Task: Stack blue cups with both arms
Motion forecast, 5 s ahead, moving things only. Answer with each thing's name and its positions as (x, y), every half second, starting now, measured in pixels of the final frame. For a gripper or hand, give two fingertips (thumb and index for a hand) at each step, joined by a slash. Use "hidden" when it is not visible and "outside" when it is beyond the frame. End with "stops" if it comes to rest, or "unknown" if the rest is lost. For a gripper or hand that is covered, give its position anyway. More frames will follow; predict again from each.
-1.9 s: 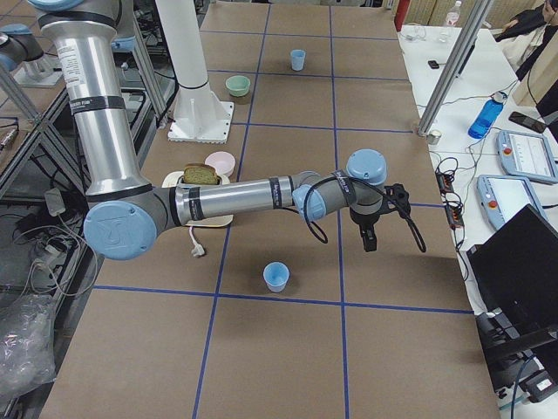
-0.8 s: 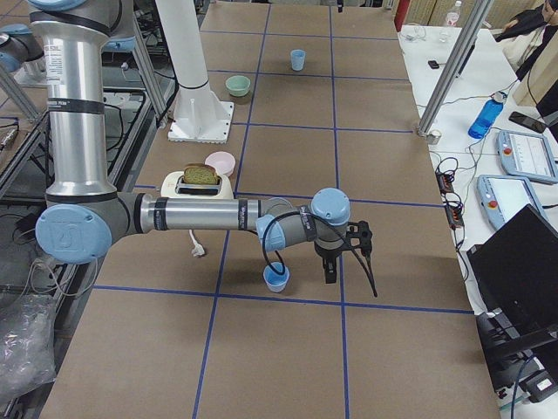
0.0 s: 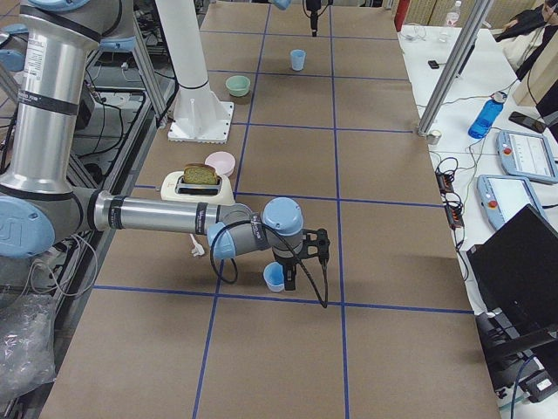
light blue cup: (297, 59) (297, 59) (297, 59) (297, 59) (298, 60) (302, 61) (306, 63) (310, 65) (313, 67) (316, 69) (317, 70)
robot's left gripper: (316, 33)/(315, 38) (304, 45)/(302, 51) (300, 50)/(298, 56) (299, 53)/(297, 58) (299, 58)/(298, 58) (298, 61)/(298, 61) (306, 63)/(306, 63) (311, 64)/(311, 64) (313, 65)/(313, 65) (316, 67)/(316, 67) (318, 69)/(318, 69)
robot's right gripper: (291, 255)/(291, 284) (292, 254)/(293, 283) (293, 254)/(294, 283) (294, 254)/(295, 283) (294, 256)/(295, 284) (293, 258)/(294, 287) (289, 265)/(289, 294) (285, 266)/(285, 294) (280, 267)/(280, 295) (275, 271)/(275, 299) (273, 274)/(273, 302)

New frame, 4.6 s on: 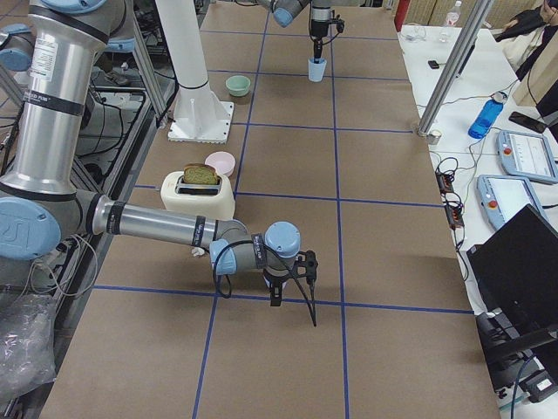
light blue cup: (276, 277) (276, 277) (276, 277) (283, 270) (298, 257) (318, 233) (343, 201) (362, 177) (366, 168) (367, 166) (364, 159)
light blue cup: (316, 70) (317, 71) (318, 71) (320, 75) (322, 82) (320, 91) (314, 104) (309, 113) (307, 116) stops
robot's left gripper: (317, 68)/(317, 68) (318, 69)/(318, 69) (318, 69)/(318, 69) (319, 70)/(319, 71) (323, 77)/(323, 77) (321, 93)/(321, 93) (315, 105)/(315, 105) (309, 110)/(309, 110) (307, 111)/(307, 112) stops
robot's right gripper: (274, 271)/(274, 299) (274, 275)/(273, 302) (274, 281)/(273, 297) (278, 286)/(278, 287) (292, 268)/(292, 269) (323, 242)/(323, 243) (350, 209)/(350, 209) (363, 184)/(363, 185) (366, 173)/(366, 173) (366, 171)/(366, 172) (367, 167)/(367, 168)

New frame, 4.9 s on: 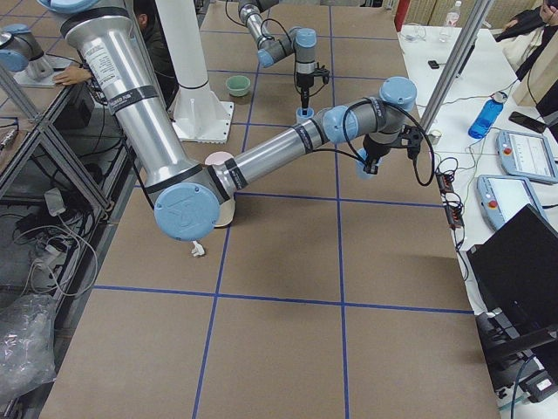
light blue cup: (367, 164) (356, 145) (344, 126) (333, 108) (326, 103) (320, 99) (314, 96) (310, 99) (307, 102) (306, 103) (305, 106)
robot's left gripper: (306, 112)/(306, 115) (314, 96)/(313, 103) (335, 65)/(334, 71) (347, 38)/(345, 44) (348, 23)/(345, 28) (349, 14)/(345, 19) stops
robot's right gripper: (367, 169)/(366, 170) (365, 152)/(365, 153) (346, 125)/(346, 125) (329, 111)/(329, 111) (319, 100)/(319, 101) (312, 101)/(312, 101) (311, 100)/(311, 100) (307, 102)/(307, 103) (304, 104)/(304, 105) stops

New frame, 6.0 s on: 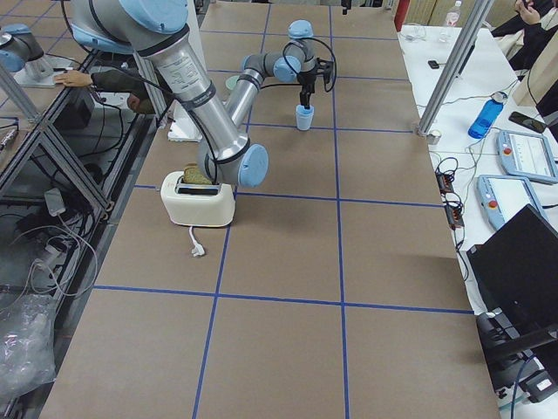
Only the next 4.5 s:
hand on the left: (64, 73)/(54, 79) (53, 63)/(45, 69) (44, 52)/(37, 59) outside outside outside outside outside outside outside
robot's left gripper: (349, 11)/(345, 16) (348, 11)/(344, 16) (346, 10)/(342, 15) (346, 6)/(343, 11) outside/(344, 5) outside/(342, 0) stops
robot's right gripper: (312, 96)/(308, 109) (337, 104)/(335, 122) (356, 137)/(358, 158) (355, 176)/(360, 200) (350, 199)/(356, 224) (346, 208)/(352, 235) (346, 210)/(351, 237) (345, 216)/(349, 243) (341, 222)/(345, 250) (341, 228)/(344, 255)

